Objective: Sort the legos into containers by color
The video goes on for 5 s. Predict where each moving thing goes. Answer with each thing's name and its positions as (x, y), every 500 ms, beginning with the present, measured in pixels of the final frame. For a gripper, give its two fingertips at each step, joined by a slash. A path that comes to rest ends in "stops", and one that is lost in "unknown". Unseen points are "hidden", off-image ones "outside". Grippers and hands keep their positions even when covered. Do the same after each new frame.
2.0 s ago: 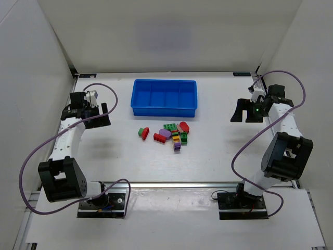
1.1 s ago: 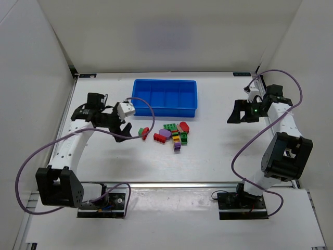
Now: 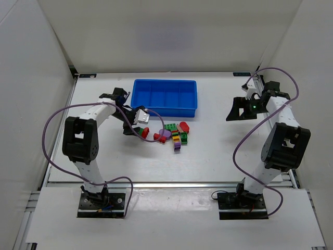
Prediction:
red curved brick: (145, 133) (145, 133) (145, 133) (146, 133) (148, 126) (155, 114) (162, 112) (165, 110) (169, 108) (180, 96) (187, 88)
robot's left gripper: (142, 122)/(139, 136) (142, 126)/(139, 139) (142, 128)/(139, 139) (143, 130)/(142, 135) (142, 128)/(142, 134) (152, 112)/(153, 119) (157, 109)/(159, 116) (160, 107)/(162, 113) (163, 104)/(165, 111) (164, 104)/(166, 110) (156, 111)/(159, 117)
robot's right gripper: (227, 119)/(239, 119) (227, 120)/(238, 120) (226, 121)/(238, 121) (227, 120)/(238, 121) (214, 110)/(224, 110) (182, 106)/(190, 108) (172, 105)/(178, 105) (166, 108)/(172, 108) (166, 108)/(168, 108) (171, 104)/(173, 104) (190, 87)/(193, 88)

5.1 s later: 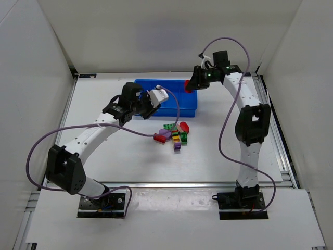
red curved brick: (188, 86) (191, 88) (189, 92) (187, 96) stops
robot's left gripper: (153, 104)/(156, 110) (145, 86)/(150, 91) (150, 85)/(155, 89) (166, 82)/(170, 86) (171, 87)/(176, 90) (172, 82)/(179, 88) (148, 90)/(152, 102) (143, 141)/(142, 151) (151, 131)/(150, 141) (156, 128)/(155, 137) (160, 132)/(158, 140)
robot's right gripper: (186, 88)/(190, 89) (190, 92)/(194, 92) (186, 91)/(196, 90) (197, 74)/(208, 74) (213, 78)/(225, 80) (211, 83)/(223, 85) (207, 94)/(217, 92) (206, 96)/(216, 93) (207, 97)/(216, 94) (211, 97)/(221, 95) (215, 97)/(225, 95)

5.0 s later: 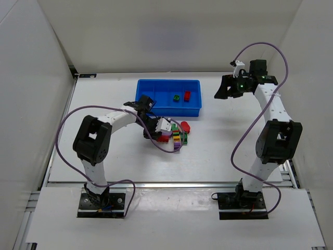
robot's left gripper: (160, 132)/(158, 140) (159, 139)/(157, 146) (160, 138)/(160, 145) (156, 127)/(156, 136) (159, 126)/(162, 136) (158, 136)/(161, 144) (159, 134)/(163, 141) (159, 135)/(163, 142) (159, 140)/(162, 145) (159, 140)/(161, 143) (154, 134)/(155, 139)
robot's right gripper: (215, 97)/(224, 95) (215, 96)/(225, 95) (215, 96)/(225, 95) (215, 96)/(224, 95) (214, 98)/(224, 97) (214, 99)/(224, 98) (214, 99)/(224, 98) (215, 99)/(225, 98) (217, 99)/(226, 99) (216, 100)/(225, 99) (193, 103)/(199, 102)

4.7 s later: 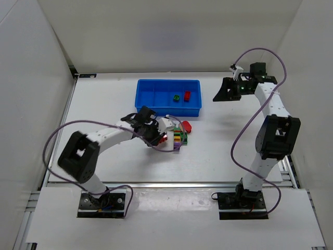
long red brick: (162, 139) (164, 136) (164, 134) (165, 134) (166, 135) (170, 143) (160, 129) (151, 114) (142, 100) (159, 92) (176, 85)
purple oval brick: hidden (163, 129) (163, 128) (163, 127) (163, 125) (163, 113) (163, 107) (163, 101) (163, 95) (162, 99) (161, 103)
robot's left gripper: (156, 141)/(157, 144) (155, 135)/(155, 140) (156, 133)/(156, 138) (157, 133)/(157, 138) (157, 133)/(158, 138) (164, 142)/(163, 148) (153, 129)/(155, 134) (135, 106)/(139, 109) (136, 106)/(140, 109) (145, 98)/(149, 101) (171, 90)/(175, 92)
robot's right gripper: (213, 100)/(221, 100) (183, 108)/(188, 108) (169, 120)/(173, 119) (164, 127)/(168, 126) (164, 128)/(166, 127) (165, 114)/(166, 113) (177, 85)/(180, 85) (162, 94)/(166, 93) (160, 94)/(168, 92) (165, 96)/(176, 93) (225, 76)/(240, 77)

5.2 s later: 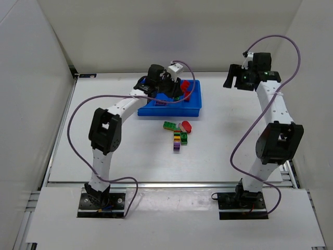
long red brick: (185, 86) (189, 94) (189, 100) (187, 103) stops
red oval brick: (186, 127) (186, 127) (186, 127) (186, 127) (186, 127) (186, 127) (186, 127) (186, 127) (186, 127) (186, 126) (184, 120)
lilac brick with orange print: (182, 128) (182, 128) (182, 128) (182, 128) (182, 128) (182, 128) (182, 128) (182, 128) (182, 128) (182, 127) (180, 120)
robot's left gripper: (180, 91)/(182, 94) (187, 89)/(190, 91) (184, 89)/(190, 92) (146, 74)/(155, 78) (134, 94)/(145, 102) (134, 98)/(145, 105) (134, 100)/(145, 107) (133, 101)/(144, 108) (134, 102)/(144, 108) (134, 103)/(144, 109) (138, 115)/(148, 119)
robot's right gripper: (225, 86)/(239, 87) (225, 90)/(239, 92) (224, 90)/(238, 92) (204, 106)/(213, 102) (196, 127)/(199, 116) (200, 132)/(195, 118) (192, 132)/(186, 118) (191, 132)/(185, 119) (189, 134)/(183, 121) (188, 133)/(184, 124) (188, 119)/(188, 109)

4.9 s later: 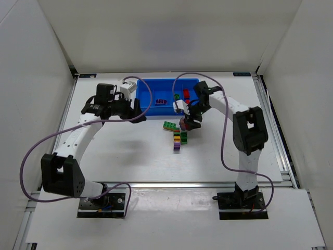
red oval brick: (186, 123) (176, 106) (167, 109) (163, 109) (162, 109) (172, 109) (183, 102) (190, 95) (192, 94) stops
lilac brick with orange print: (182, 124) (171, 106) (163, 108) (158, 109) (158, 109) (152, 105) (147, 100) (146, 95) (158, 90) (166, 88) (165, 91)
robot's left gripper: (137, 114)/(146, 118) (148, 111)/(154, 113) (151, 107)/(156, 107) (154, 107)/(159, 106) (156, 108)/(159, 107) (154, 106)/(157, 105) (144, 98)/(147, 97) (144, 92)/(147, 93) (151, 85)/(155, 86) (164, 87)/(168, 88) (156, 86)/(166, 88)
robot's right gripper: (189, 129)/(187, 119) (175, 113)/(177, 101) (166, 116)/(169, 105) (162, 116)/(164, 104) (162, 116)/(163, 105) (164, 116)/(166, 104) (188, 106)/(193, 96) (190, 101)/(197, 93) (191, 93)/(201, 82) (199, 93)/(211, 82) (201, 95)/(213, 85)

